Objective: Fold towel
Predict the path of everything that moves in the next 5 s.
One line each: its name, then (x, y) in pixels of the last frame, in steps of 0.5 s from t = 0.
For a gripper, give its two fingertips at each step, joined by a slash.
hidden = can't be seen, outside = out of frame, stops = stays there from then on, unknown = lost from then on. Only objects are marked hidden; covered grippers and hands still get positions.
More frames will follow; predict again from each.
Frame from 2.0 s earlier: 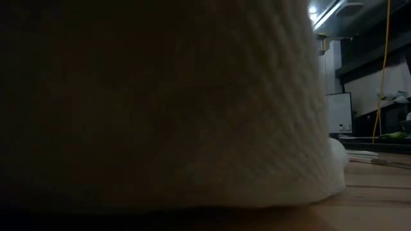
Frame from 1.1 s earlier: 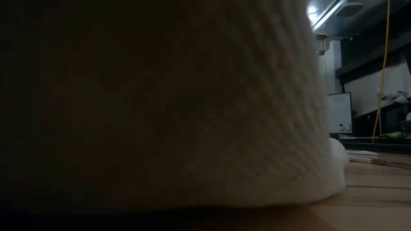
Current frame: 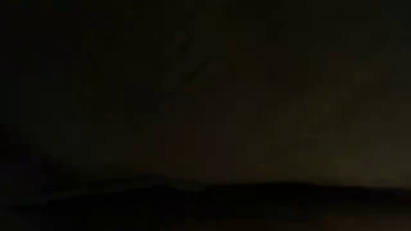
white ribbed towel: (205, 96) (205, 101) (205, 99) (205, 108) (206, 133) (208, 163) (209, 175) (206, 169) (198, 165) (190, 157) (183, 148)
right gripper: outside outside outside outside outside outside (365, 131)/(380, 132) (240, 149)/(260, 153) (125, 70)/(141, 77) outside outside

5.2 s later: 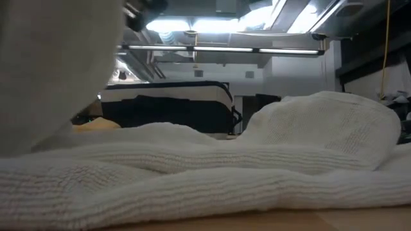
white ribbed towel: (180, 144) (170, 128) (173, 128) (177, 138) (175, 137) (165, 129) (138, 119) (122, 112) (119, 117) (112, 128) (93, 128)
left gripper: (83, 42)/(90, 42) (157, 45)/(162, 45) (196, 80)/(200, 80) (181, 96)/(199, 94) (80, 80)/(119, 83) (42, 77)/(96, 80) outside outside outside (10, 122)/(32, 122) (16, 128)/(35, 128)
right gripper: outside outside outside outside outside (327, 135)/(339, 136) (251, 127)/(262, 127) (207, 92)/(218, 92) (217, 53)/(229, 53) (228, 132)/(239, 132) (205, 168)/(215, 169)

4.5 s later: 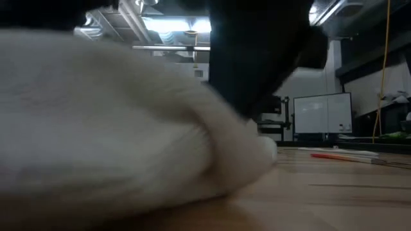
white ribbed towel: (112, 128) (93, 128) (96, 135) (96, 135) (96, 135) (96, 135) (96, 136) (96, 148) (106, 160) (71, 149) (59, 147)
left gripper: (10, 122)/(32, 122) (16, 128)/(35, 128) (50, 44)/(58, 42) (0, 21)/(3, 19) outside outside outside outside outside outside outside
right gripper: (228, 132)/(239, 132) (205, 168)/(215, 169) outside outside outside outside (0, 109)/(0, 157) (0, 148)/(29, 186) (0, 176)/(6, 183) outside outside

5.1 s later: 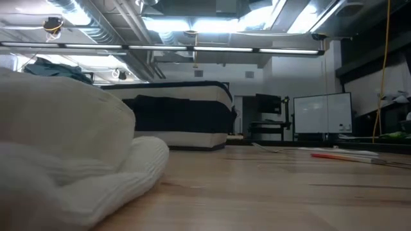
white ribbed towel: (58, 148) (74, 112) (60, 120) (55, 121) (51, 121) (52, 123) (52, 137) (50, 141) (44, 123) (48, 127) (43, 122)
left gripper: outside outside (3, 80)/(16, 83) (2, 72)/(13, 78) (0, 64)/(10, 72) outside outside (0, 128)/(10, 132) outside outside outside
right gripper: outside outside (125, 82)/(143, 87) (90, 41)/(125, 73) (55, 6)/(105, 58) (69, 48)/(102, 65) (113, 126)/(133, 128) (107, 131)/(132, 134) (59, 61)/(107, 61) (80, 61)/(112, 71) (49, 48)/(93, 53)

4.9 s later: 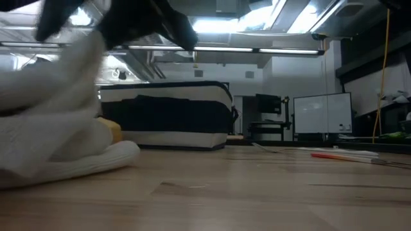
white ribbed towel: (42, 121) (48, 130) (50, 136) (43, 141) (44, 140) (45, 139) (45, 139) (44, 139) (44, 137) (45, 134) (37, 125)
left gripper: outside (3, 90)/(29, 90) (10, 112)/(35, 114) (12, 123)/(41, 123) outside outside outside outside outside outside outside
right gripper: (40, 40)/(89, 46) (82, 77)/(112, 78) (85, 110)/(112, 114) (69, 127)/(101, 132) (94, 85)/(118, 92) (133, 83)/(144, 88) (133, 90)/(140, 95) (104, 118)/(117, 124) (92, 126)/(109, 135) (86, 127)/(104, 140) (67, 118)/(84, 134)

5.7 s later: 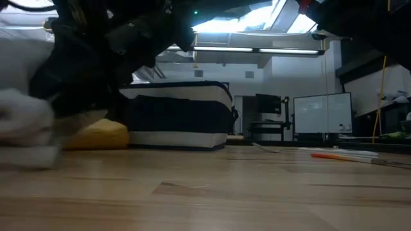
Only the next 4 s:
white ribbed towel: (22, 109) (33, 103) (44, 97) (50, 95) (51, 98) (51, 101) stops
left gripper: outside outside outside (18, 80)/(28, 83) (23, 80)/(32, 81) (28, 80)/(37, 79) (30, 78)/(39, 76) (34, 74)/(43, 71) (35, 85)/(43, 83)
right gripper: (35, 101)/(51, 121) (43, 99)/(57, 115) (51, 96)/(62, 110) (53, 93)/(64, 106) (49, 88)/(60, 102) (44, 84)/(57, 99) (46, 78)/(60, 92) (60, 55)/(71, 67) (85, 71)/(95, 79)

